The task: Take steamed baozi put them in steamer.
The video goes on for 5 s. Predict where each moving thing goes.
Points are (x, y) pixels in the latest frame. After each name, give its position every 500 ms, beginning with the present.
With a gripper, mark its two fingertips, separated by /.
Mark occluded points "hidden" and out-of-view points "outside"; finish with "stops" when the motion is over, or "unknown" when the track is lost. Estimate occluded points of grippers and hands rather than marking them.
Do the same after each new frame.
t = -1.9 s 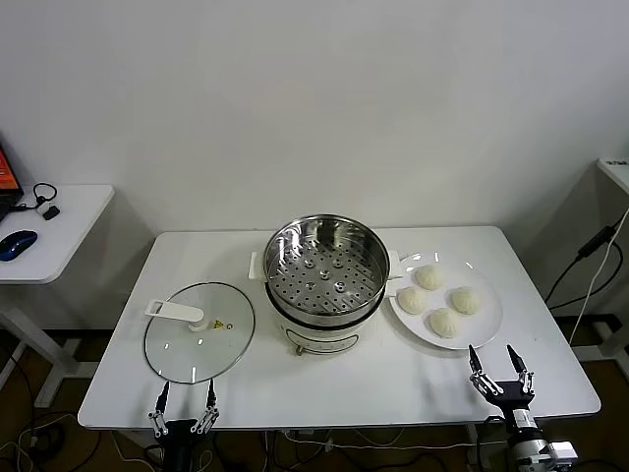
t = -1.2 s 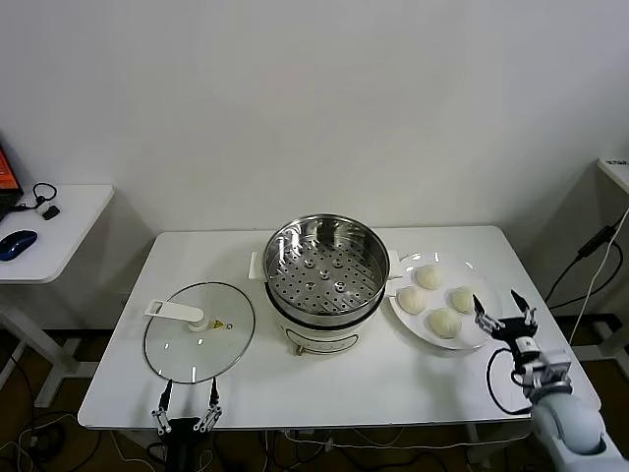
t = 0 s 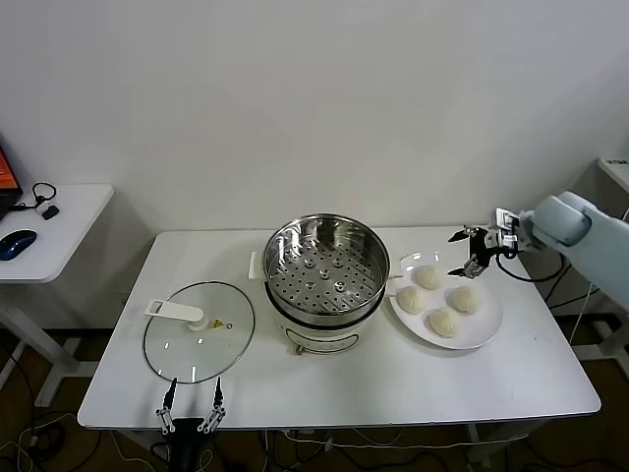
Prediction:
white baozi: (429, 276) (429, 276) (429, 276) (429, 276) (429, 276) (429, 276) (428, 273) (430, 245) (412, 222) (360, 212) (345, 225)
robot's left gripper: (176, 378)/(218, 377) (174, 379)/(217, 378) (169, 380)/(211, 379) (167, 383)/(209, 382) (169, 385)/(211, 385) (168, 385)/(210, 386) (166, 387)/(208, 387) (163, 387)/(206, 387) (169, 389)/(211, 390) stops
robot's right gripper: (450, 243)/(452, 275) (457, 242)/(470, 272) (441, 247)/(454, 275) (433, 260)/(443, 286) (433, 261)/(440, 288) (430, 263)/(436, 289) (428, 263)/(433, 284) (434, 234)/(440, 254) (407, 194)/(423, 214) (342, 201)/(365, 215) (314, 218)/(337, 229)

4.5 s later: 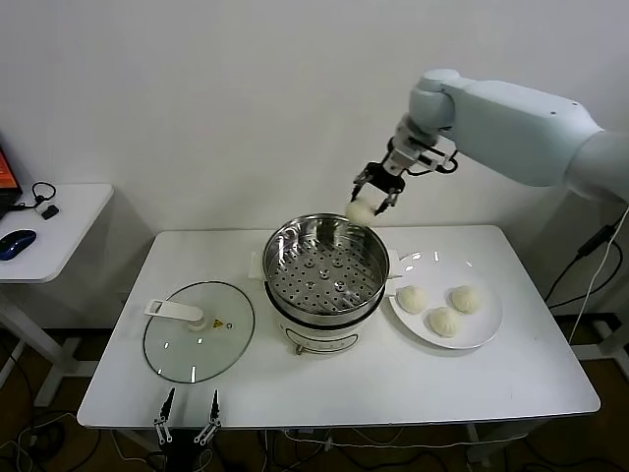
white baozi: (360, 212) (345, 225) (330, 237) (321, 246) stops
robot's right gripper: (342, 201)/(365, 215) (314, 218)/(337, 229) (310, 233)/(332, 244) (314, 237)/(336, 248) (309, 231)/(336, 246) (311, 216)/(343, 234) (353, 205)/(388, 223) (407, 224)/(430, 252) (424, 253)/(438, 282) (417, 277)/(426, 306) (406, 280)/(413, 308)

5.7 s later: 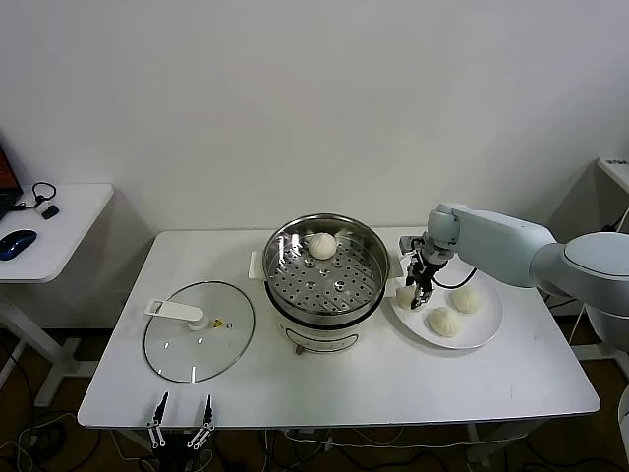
white baozi: (411, 298) (419, 287) (421, 252) (368, 229) (312, 247) (299, 264) (296, 270) stops
robot's right gripper: (407, 287)/(411, 305) (415, 276)/(420, 292) (411, 239)/(418, 256) (356, 219)/(363, 237) (302, 240)/(309, 257) (289, 255)/(296, 271) (288, 262)/(295, 279) (287, 250)/(299, 279) (325, 231)/(340, 260) (400, 241)/(416, 271) (439, 270)/(454, 301)

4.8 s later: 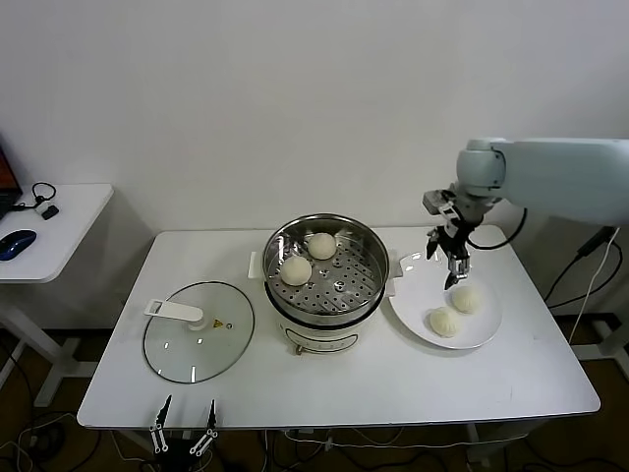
white baozi: (445, 322) (445, 322) (445, 322) (445, 322) (443, 320) (443, 306) (423, 275) (373, 267) (337, 280) (325, 295) (324, 297)
robot's right gripper: (429, 257)/(445, 287) (441, 288)/(455, 319) (440, 299)/(453, 329) (438, 302)/(450, 332) (437, 309)/(446, 332) (437, 299)/(448, 322) (416, 259)/(437, 281) (361, 250)/(391, 264) (320, 280)/(350, 287) (310, 293)/(341, 298) (306, 296)/(345, 302)

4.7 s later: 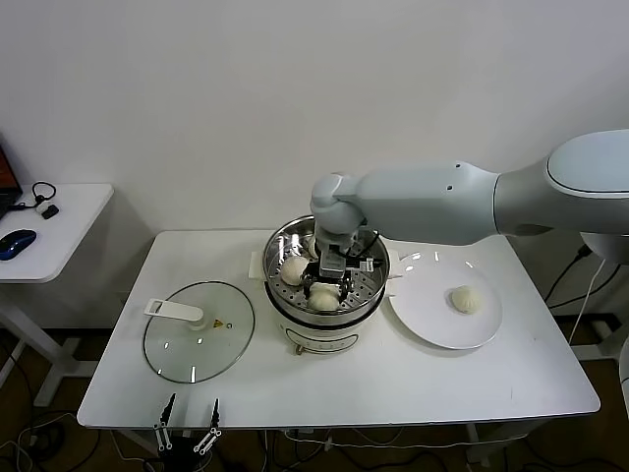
white baozi: (467, 300) (467, 300) (467, 300) (467, 300) (467, 300) (467, 300) (467, 300) (467, 300) (464, 299) (466, 285) (444, 252)
robot's right gripper: (308, 296)/(340, 302) (311, 288)/(350, 295) (331, 252)/(371, 258) (400, 221)/(438, 237) (466, 239)/(492, 267) (471, 257)/(490, 286) (472, 277)/(489, 305) (467, 284)/(481, 312) (462, 286)/(474, 309) (466, 280)/(475, 299) (446, 241)/(457, 261)

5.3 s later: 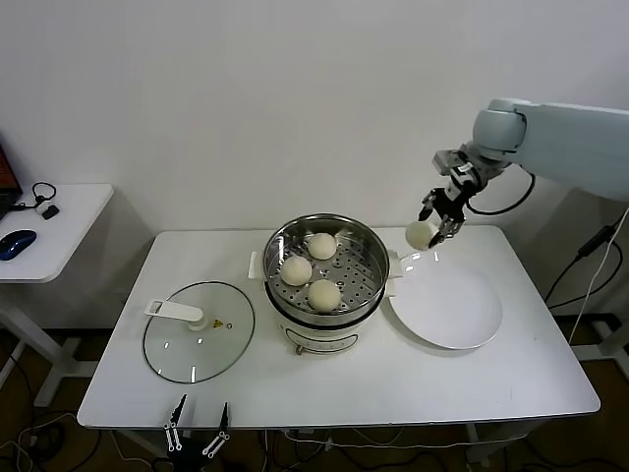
white baozi: (422, 235) (371, 236) (363, 250) (355, 265) (352, 270) stops
robot's left gripper: (186, 395)/(226, 403) (186, 392)/(226, 400) (182, 392)/(223, 399) (181, 393)/(221, 400) (181, 393)/(221, 399) (179, 393)/(220, 400) (178, 390)/(219, 397) (181, 385)/(222, 392) (182, 383)/(223, 389) (182, 382)/(223, 387) (182, 377)/(223, 382)
robot's right gripper: (423, 224)/(434, 246) (374, 222)/(383, 244) (352, 238)/(360, 259) (349, 257)/(358, 277) (348, 253)/(358, 279) (348, 243)/(360, 273) (364, 213)/(370, 246) (383, 179)/(368, 212) (403, 170)/(370, 199) (452, 220)/(411, 232) (481, 331)/(438, 334)

